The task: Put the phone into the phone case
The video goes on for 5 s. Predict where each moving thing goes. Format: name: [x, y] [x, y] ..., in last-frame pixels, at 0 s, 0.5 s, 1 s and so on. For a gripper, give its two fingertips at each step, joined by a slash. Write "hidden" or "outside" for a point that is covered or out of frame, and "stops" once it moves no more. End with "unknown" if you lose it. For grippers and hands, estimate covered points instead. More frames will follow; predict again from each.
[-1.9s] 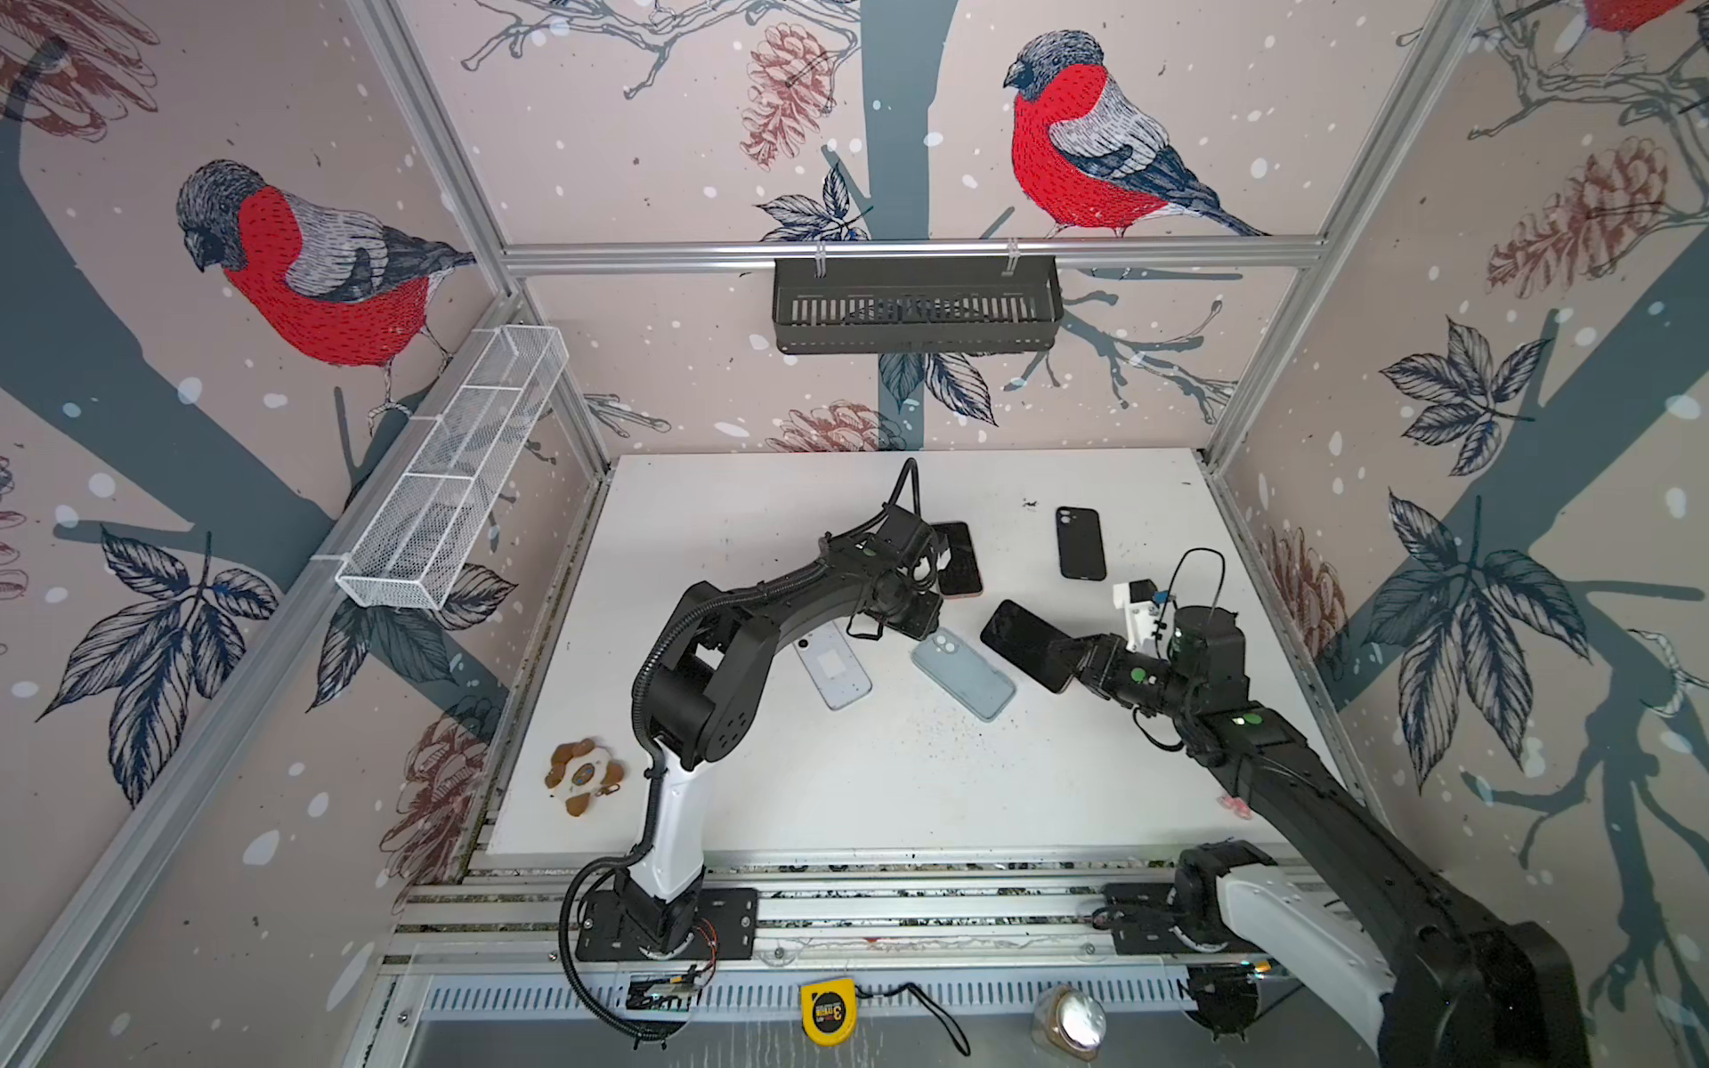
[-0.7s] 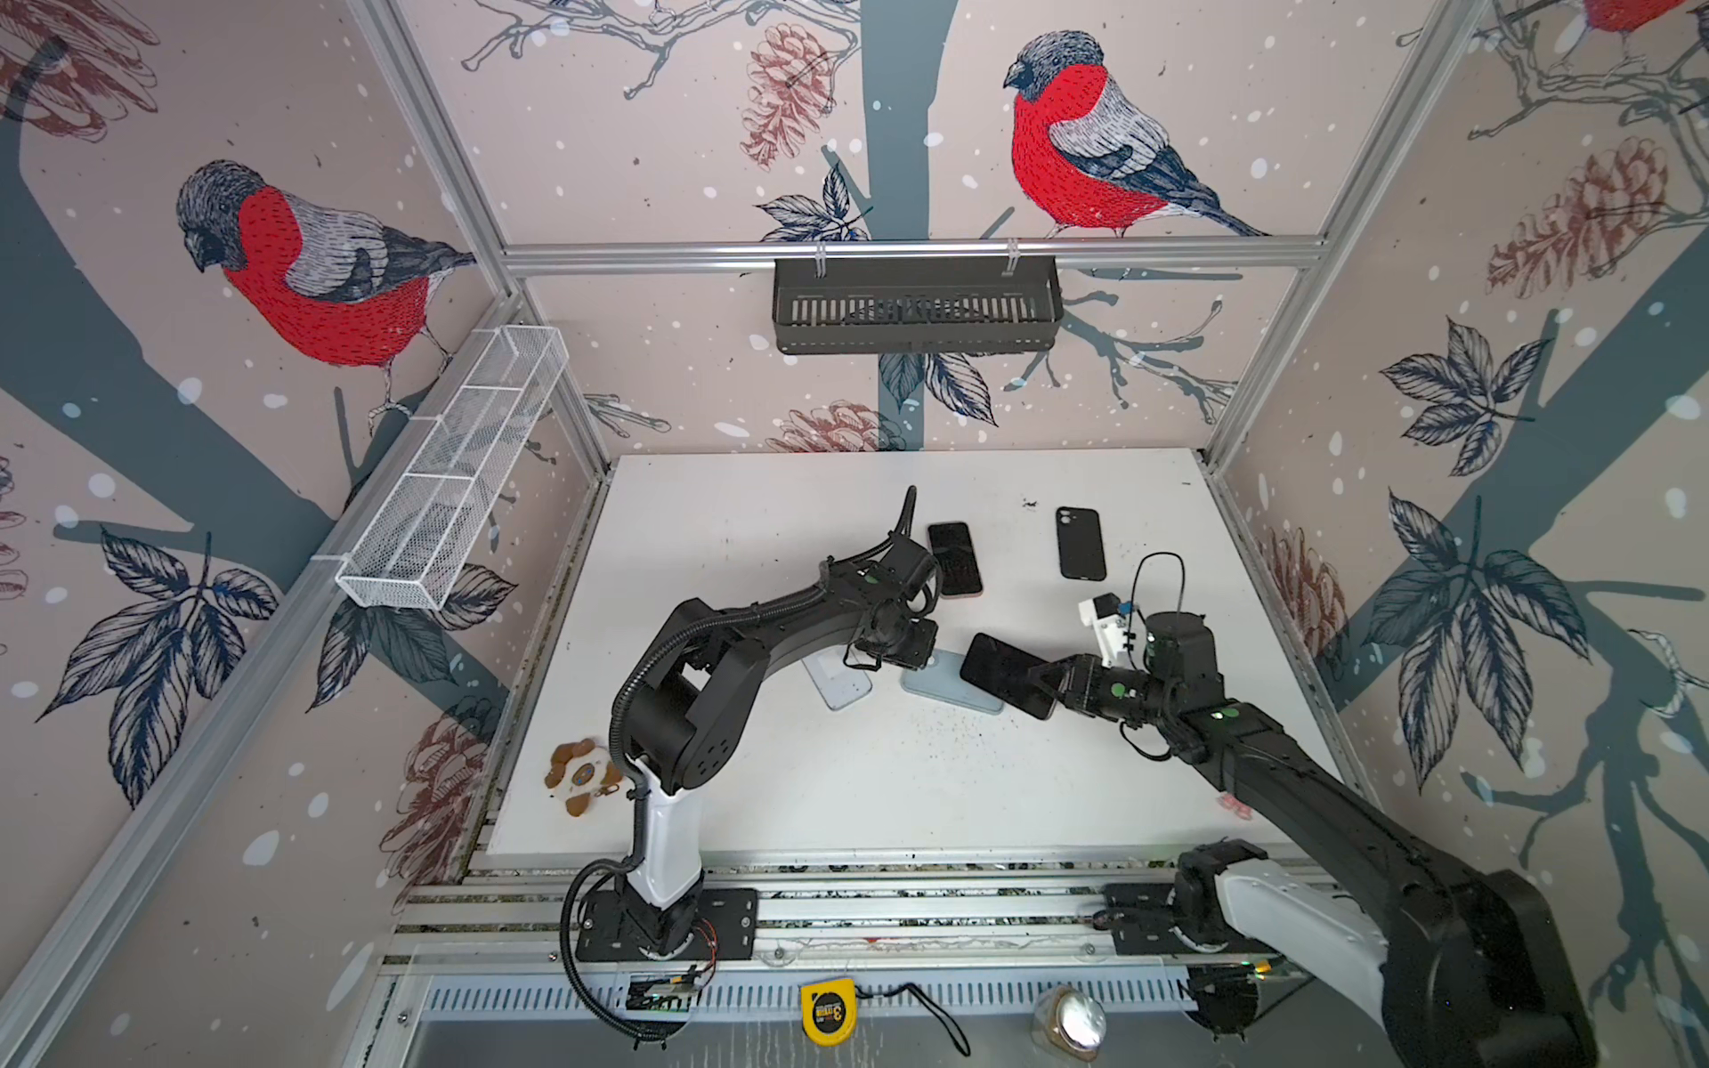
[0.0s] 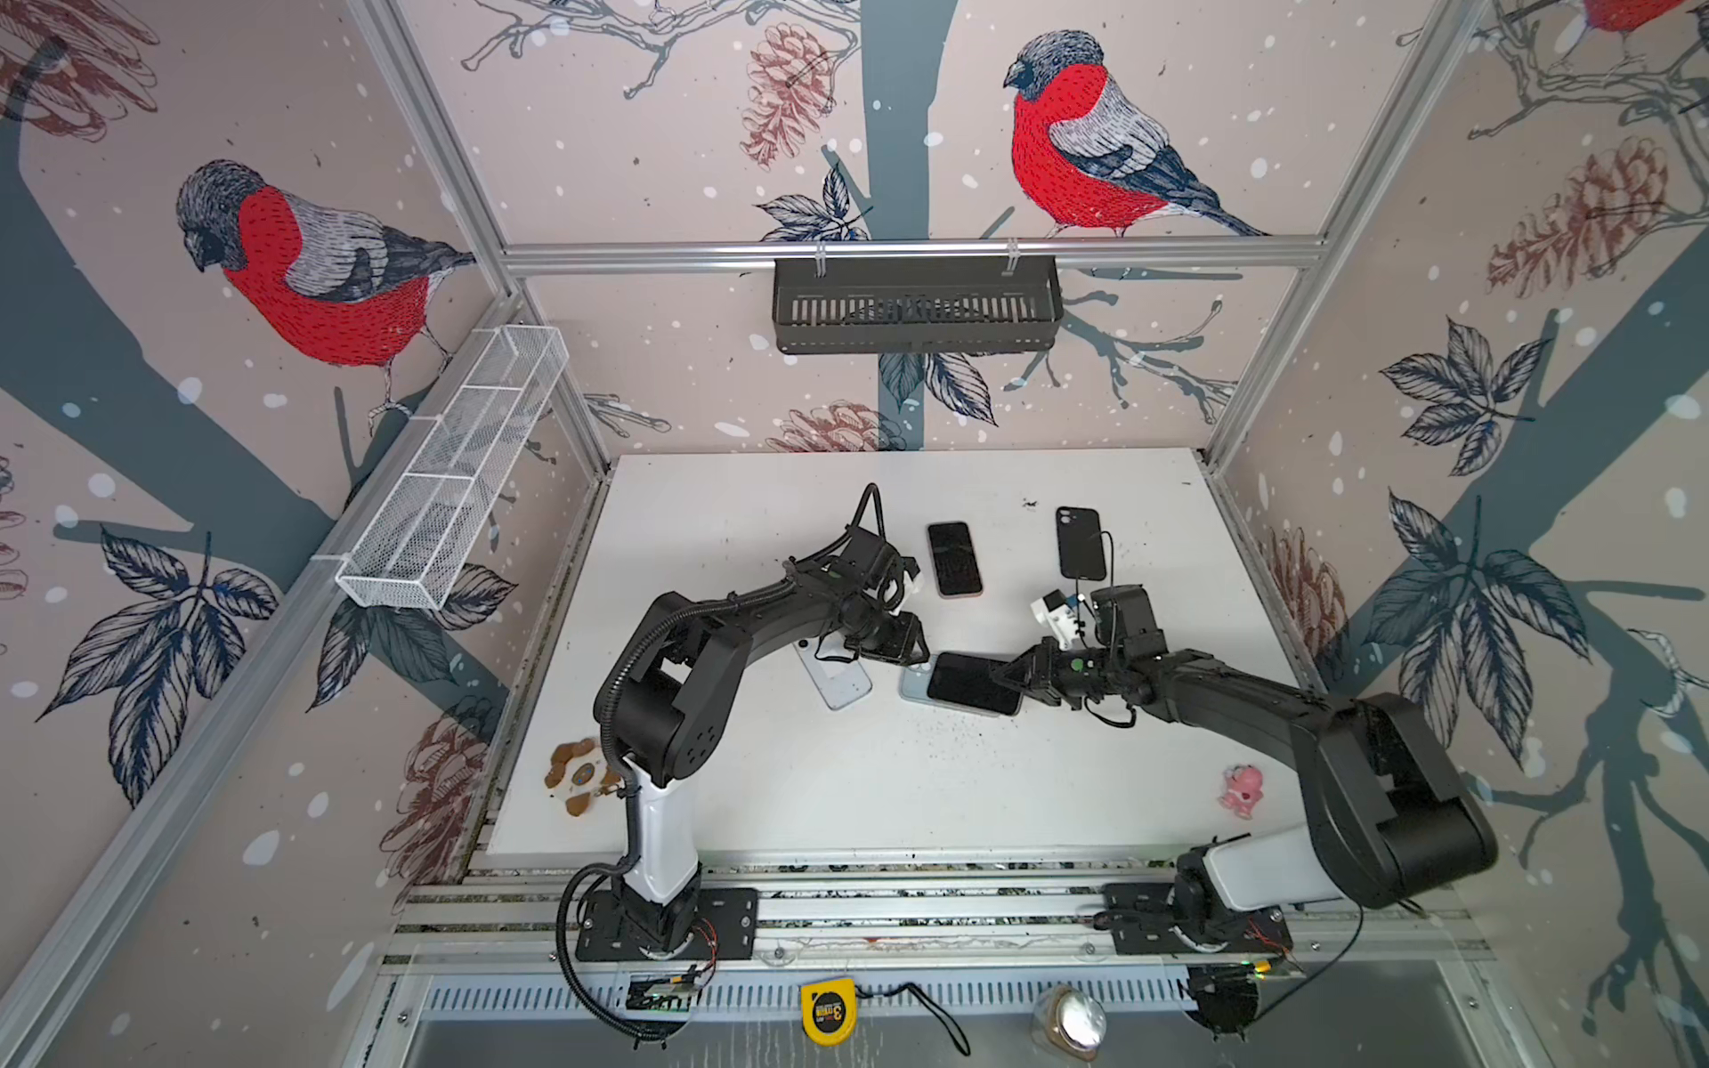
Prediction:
robot's right gripper: [995, 677]/[997, 679] [983, 678]/[985, 681] [977, 678]/[979, 681] [976, 678]/[978, 681] [990, 674]/[993, 678] [990, 674]/[993, 680] [1004, 670]/[1012, 682] [1015, 671]/[1028, 683] [1023, 680]/[1036, 690] [1004, 693]/[1014, 699] [998, 693]/[1007, 698]

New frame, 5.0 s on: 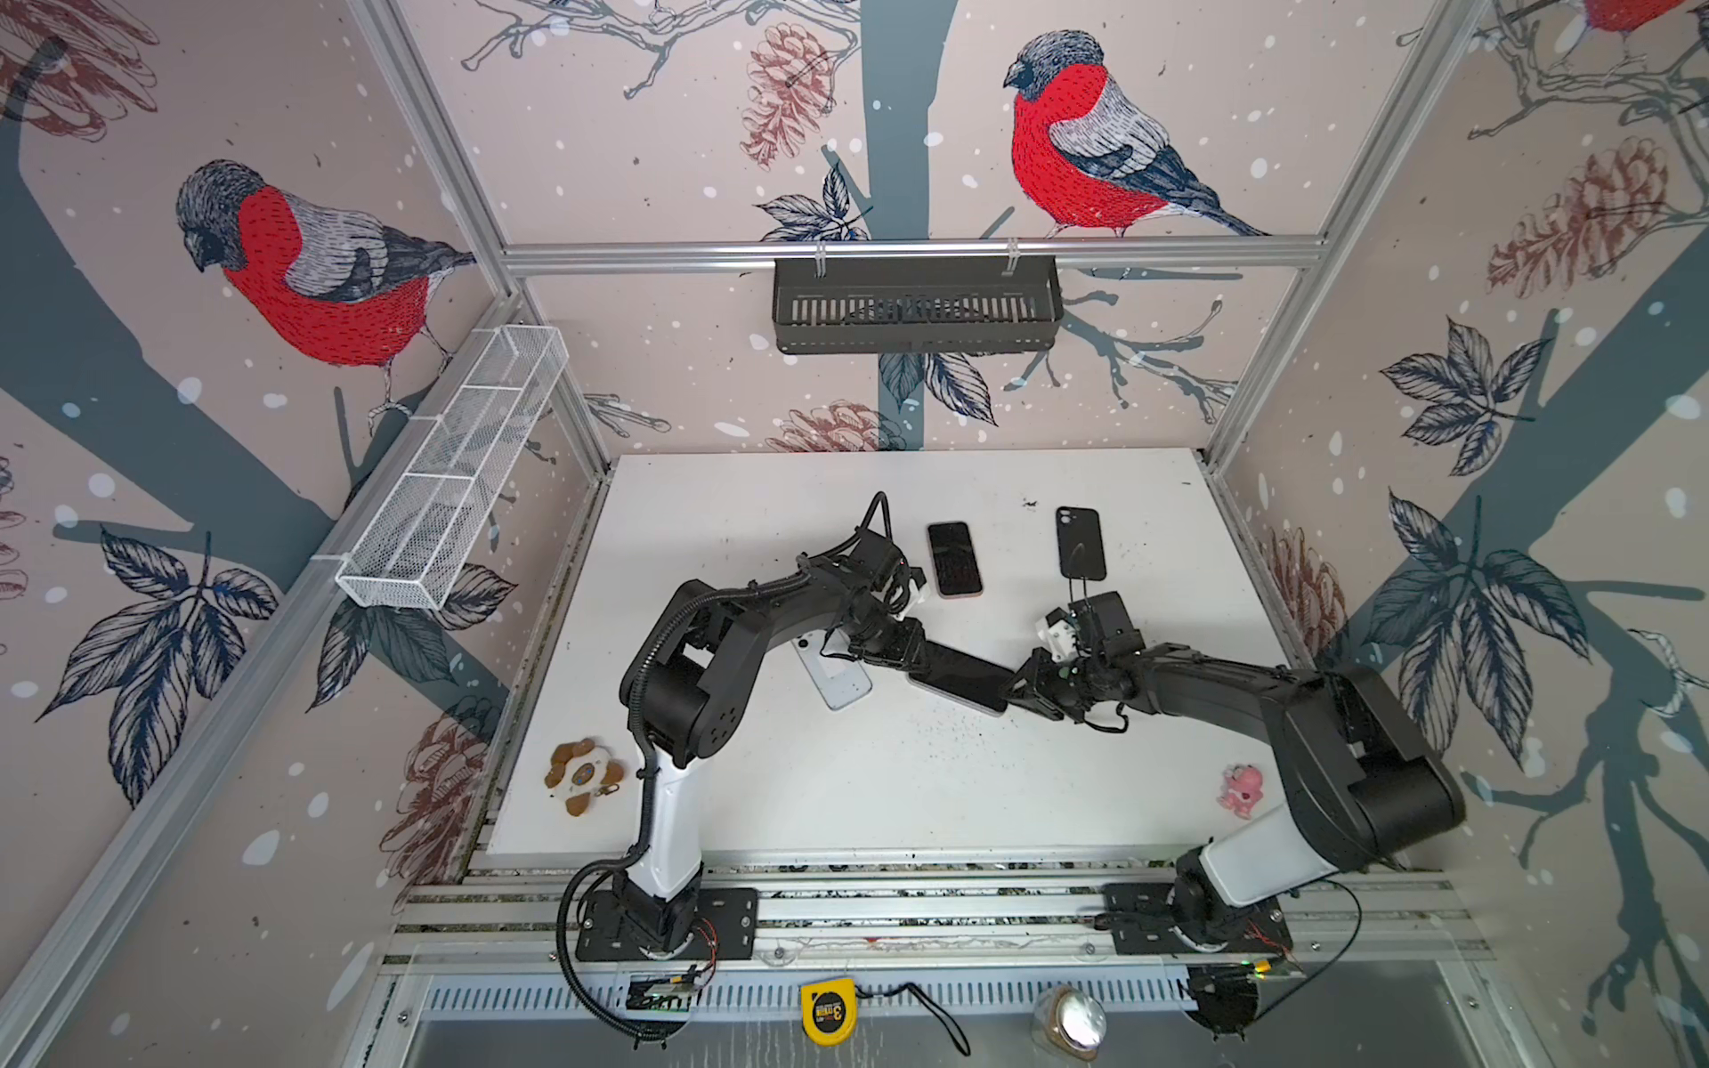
robot's right gripper: [998, 693]/[1007, 698] [998, 691]/[1004, 696] [1001, 678]/[1012, 682] [999, 695]/[1008, 698] [1000, 699]/[1005, 701] [998, 701]/[1001, 702] [997, 702]/[998, 702] [1010, 662]/[1014, 663] stops

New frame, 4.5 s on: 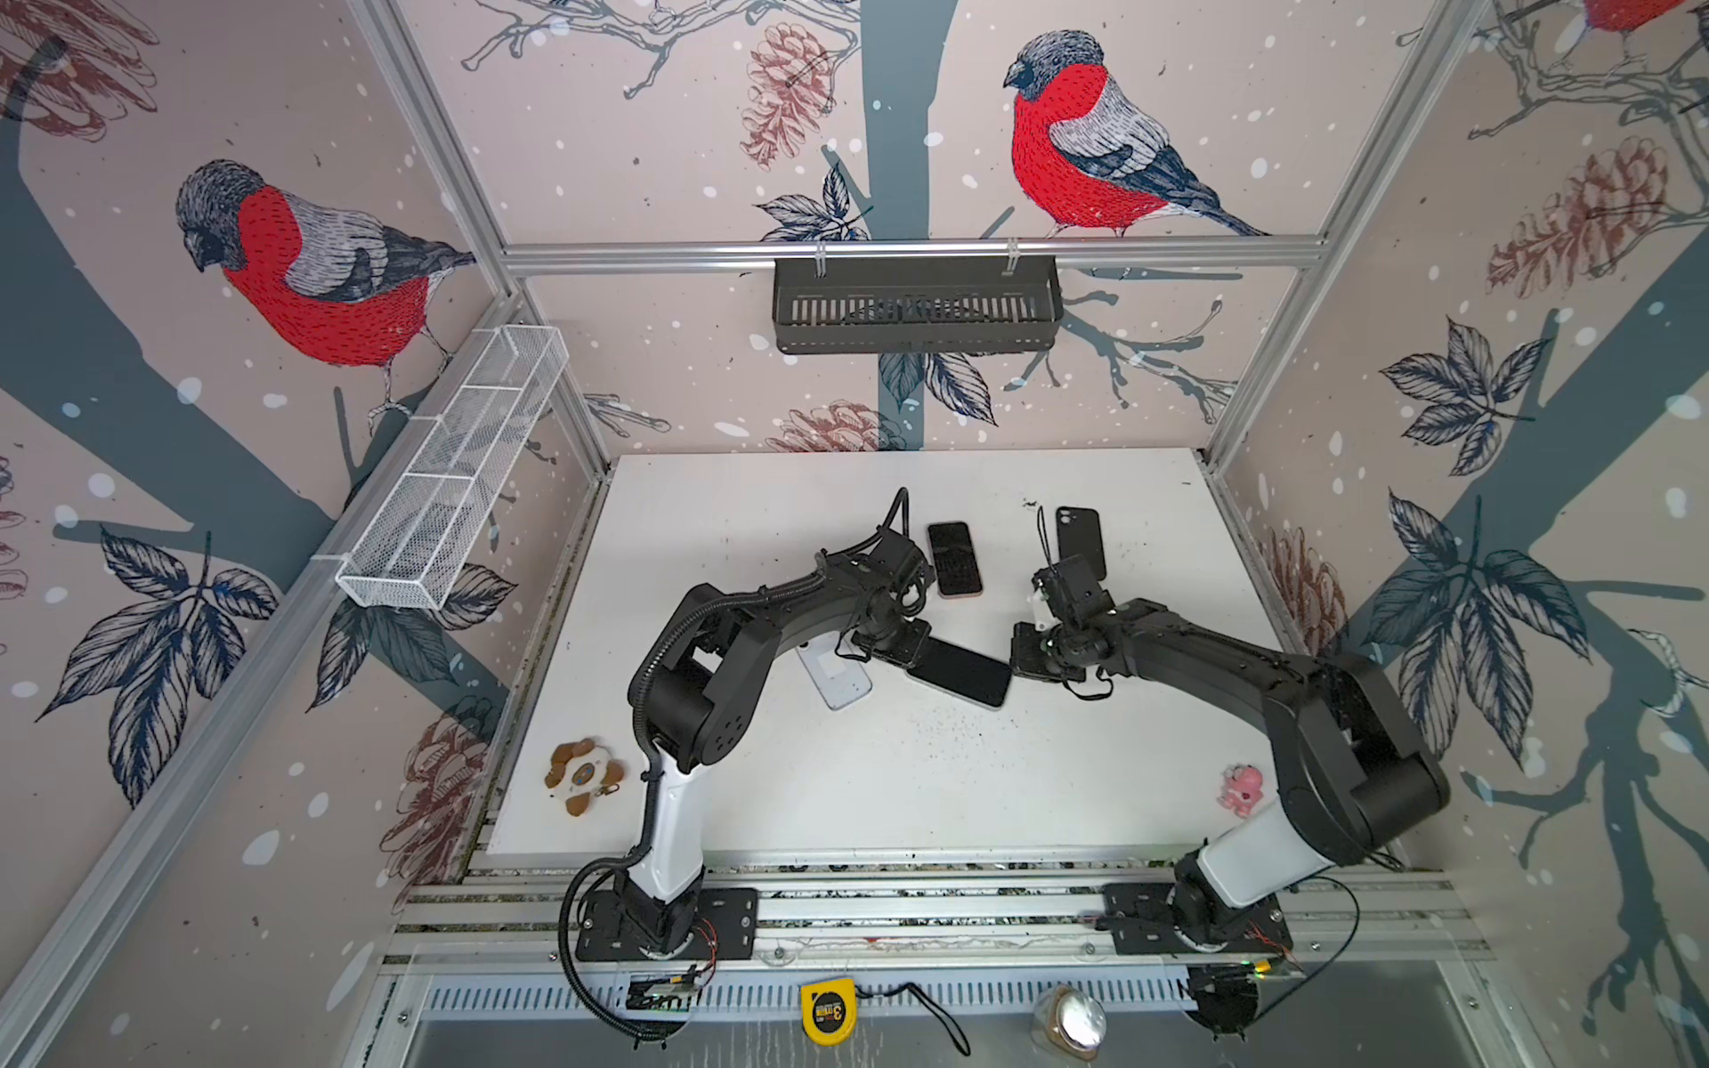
robot's left gripper: [910, 659]/[920, 663] [910, 659]/[920, 663] [910, 659]/[920, 663] [910, 658]/[920, 662] [879, 611]/[894, 616] [876, 606]/[890, 610] [865, 597]/[880, 601] [841, 580]/[856, 581] stops
robot's right gripper: [1011, 663]/[1016, 665] [1005, 672]/[1011, 672] [1001, 675]/[1005, 674] [995, 666]/[1001, 666] [995, 657]/[1009, 657] [973, 703]/[987, 702] [951, 697]/[968, 692] [918, 645]/[933, 639] [930, 686]/[983, 659] [949, 670]/[1007, 646] [921, 677]/[977, 657]

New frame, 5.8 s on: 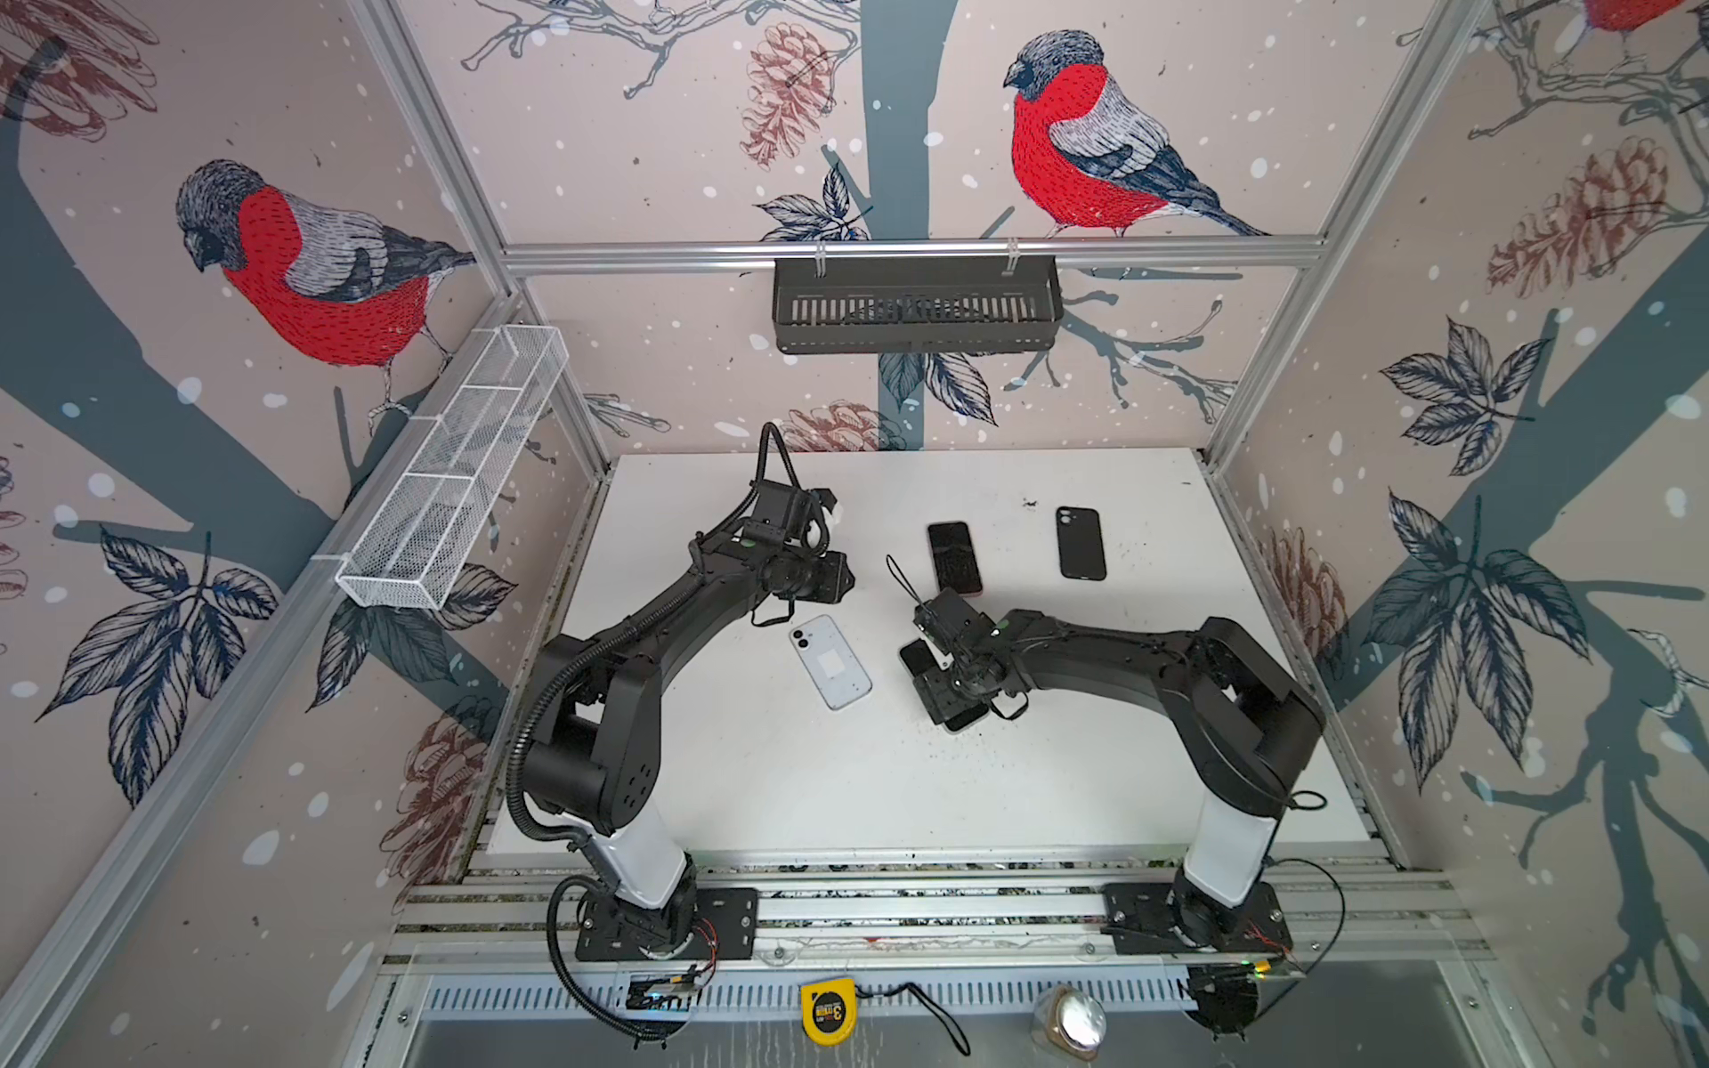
black phone: [943, 684] [938, 685] [939, 678] [924, 619] [905, 569] stops
light blue phone case: [943, 686] [938, 688] [939, 681] [924, 622] [905, 571] stops
black phone case: [1079, 542] [1079, 542] [1079, 542] [1079, 542] [1079, 542] [1079, 542] [1079, 542] [1079, 542] [1079, 542] [1047, 569] [1004, 603]
robot's right gripper: [927, 705]/[969, 682] [915, 709]/[962, 681] [928, 705]/[967, 681] [902, 606]/[945, 599] [882, 576]/[923, 576] [875, 581]/[924, 582] [941, 527]/[991, 534] [1087, 540]/[1124, 561] [1058, 547]/[1113, 567] [1067, 570]/[1099, 579] [987, 652]/[1024, 650]

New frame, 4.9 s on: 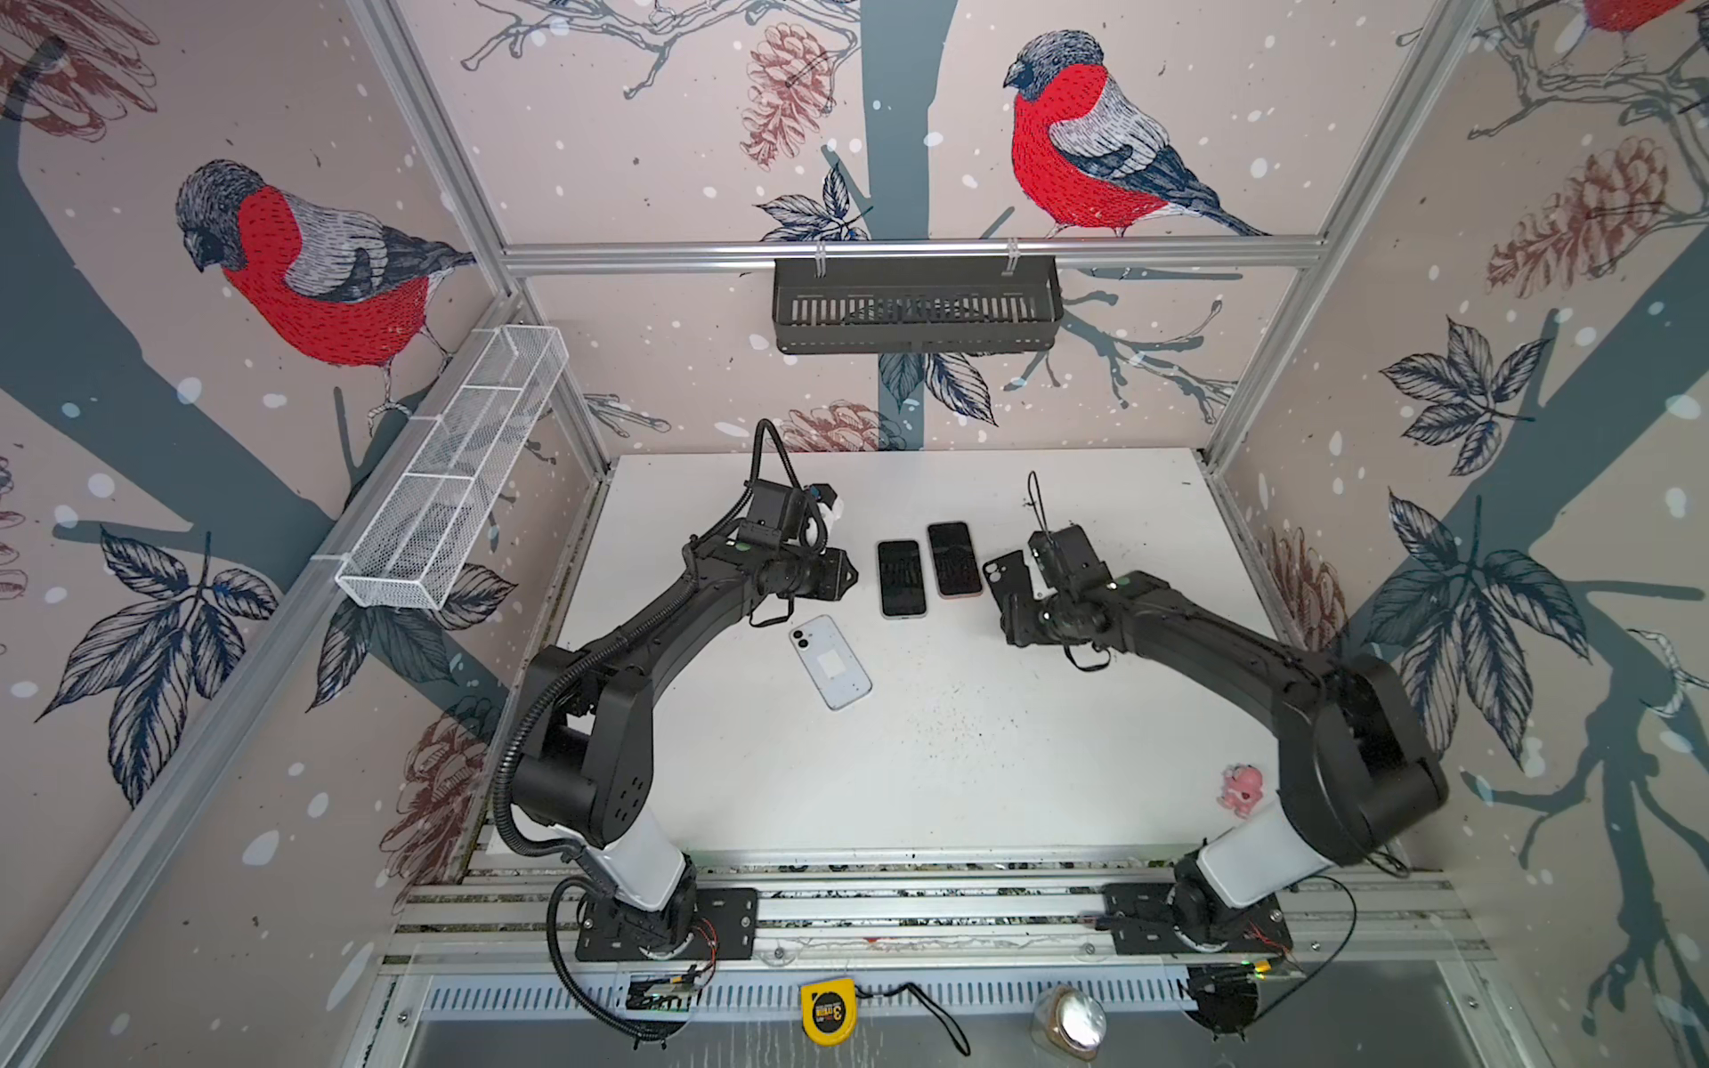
black phone case: [1015, 595] [963, 635] [957, 650] [972, 649] [966, 648] [956, 647] [946, 656] [951, 692] [955, 723] [951, 723] [946, 709]
robot's left gripper: [843, 575]/[857, 576] [864, 591]/[880, 593] [924, 605]/[934, 608] [931, 609]/[940, 612] [934, 613]/[942, 616] [941, 617]/[942, 618] [942, 626]/[943, 627] [969, 685]/[971, 688] [962, 686]/[980, 721] [871, 618]/[904, 647] [800, 687]/[826, 707]
robot's right gripper: [1004, 624]/[1043, 623] [934, 701]/[961, 690] [954, 697]/[984, 683] [965, 683]/[994, 672] [954, 685]/[981, 673] [948, 682]/[981, 668] [1014, 624]/[1065, 619] [1066, 602]/[1122, 608] [1058, 605]/[1112, 612] [947, 667]/[981, 656] [917, 675]/[949, 648]

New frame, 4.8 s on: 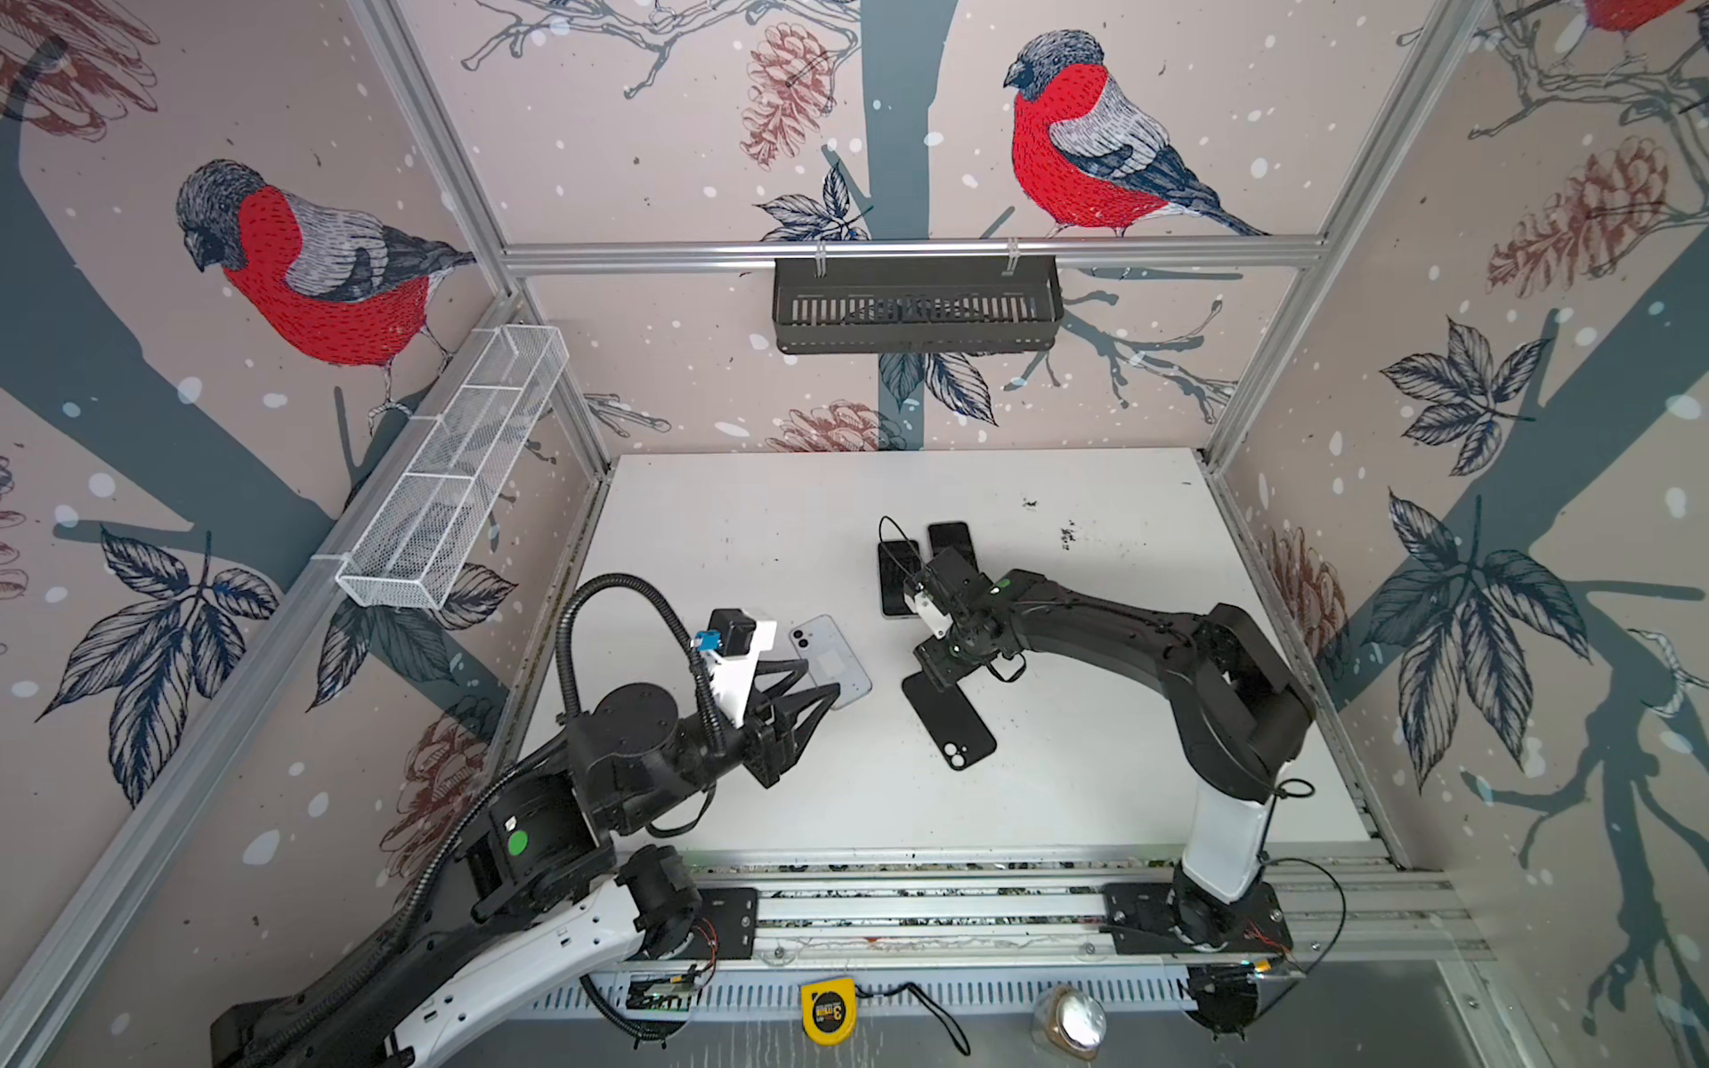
black phone case: [948, 718] [942, 695] [936, 672] [972, 684] [967, 697] stops
white phone: [830, 662] [830, 662] [830, 662] [830, 662] [830, 662] [830, 662] [828, 662] [853, 666] [928, 682] [970, 689] [964, 689]
robot's left gripper: [811, 664]/[839, 686] [791, 694]/[815, 715] [793, 695]/[816, 715] [795, 692]/[818, 709] [793, 692]/[816, 709] [775, 688]/[798, 705] [775, 688]/[797, 704] [774, 688]/[796, 704] [793, 683]/[816, 698] stops
robot's right gripper: [927, 674]/[959, 652] [910, 683]/[939, 655] [956, 664]/[958, 663] [1024, 694]/[1025, 694] [1001, 682]/[1049, 695] [831, 703]/[888, 674] [815, 696]/[864, 662] [836, 691]/[872, 665] [926, 714]/[963, 687] [957, 703]/[998, 691] [950, 711]/[992, 701]

